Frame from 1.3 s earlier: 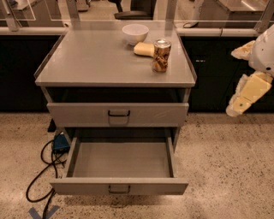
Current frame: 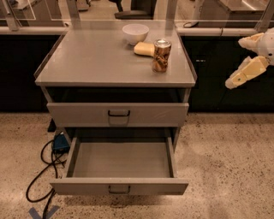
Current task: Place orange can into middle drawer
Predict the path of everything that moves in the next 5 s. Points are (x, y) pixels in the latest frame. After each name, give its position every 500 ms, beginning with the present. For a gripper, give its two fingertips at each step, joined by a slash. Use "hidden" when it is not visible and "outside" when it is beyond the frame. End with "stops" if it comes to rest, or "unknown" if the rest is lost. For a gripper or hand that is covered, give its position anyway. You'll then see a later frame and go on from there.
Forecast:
robot gripper: (228, 85)/(239, 42) (213, 77)/(222, 44) (198, 68)/(205, 46) (198, 68)/(204, 47) (193, 68)/(201, 45) (183, 59)/(193, 33) (179, 53)/(188, 24) (173, 56)/(180, 24) (167, 59)/(173, 24) (159, 59)/(164, 28) (155, 60)/(160, 30)

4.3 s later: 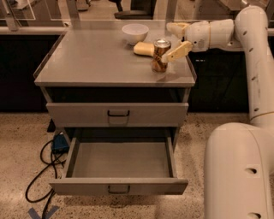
orange can: (161, 56) (161, 55) (161, 55) (161, 55) (156, 56) (156, 57) (154, 58) (154, 58) (152, 57) (151, 58) (155, 61)
robot gripper: (163, 59)/(168, 27) (155, 60)/(160, 29) (156, 61)/(161, 30) (155, 62)/(160, 29) (149, 63)/(153, 30) (148, 61)/(151, 32) (144, 56)/(146, 38) (144, 54)/(145, 39) (142, 53)/(143, 39) (142, 53)/(143, 40) (146, 55)/(146, 42)

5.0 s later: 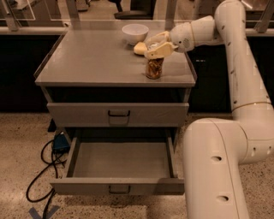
orange can: (155, 61) (162, 57) (169, 53) (171, 54) (181, 54) (187, 52) (186, 47) (188, 38) (186, 41) (178, 57) (161, 77)
robot gripper: (146, 55)/(146, 42) (153, 50)/(153, 38) (159, 45)/(159, 34) (160, 46)/(160, 35) (167, 44)/(167, 34) (172, 41)/(172, 32) (171, 33)/(172, 25) (175, 20)/(177, 6) (173, 21)/(176, 7) (164, 46)/(169, 27) (149, 68)/(156, 50)

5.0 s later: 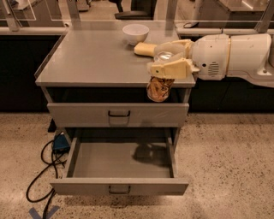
orange can: (161, 77) (164, 68) (164, 49) (168, 62) (171, 95) (168, 105) (165, 115) (161, 126) (162, 126) (157, 135) (152, 144)
robot gripper: (149, 68)/(156, 50) (149, 59)/(157, 39) (146, 40)/(154, 19) (151, 56)/(158, 35) (155, 91)/(164, 74) (153, 103)/(161, 86) (151, 114)/(158, 97) (148, 125)/(155, 109) (149, 125)/(157, 109) (146, 134)/(152, 119) (142, 143)/(148, 129)

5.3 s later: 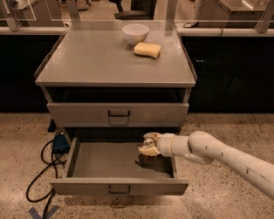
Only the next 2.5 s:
orange can: (149, 150) (146, 155) (143, 159) stops
robot gripper: (139, 149)/(145, 136) (136, 154)/(142, 141) (134, 159)/(139, 146) (133, 159)/(139, 145) (133, 158)/(140, 143) (133, 158)/(140, 142)

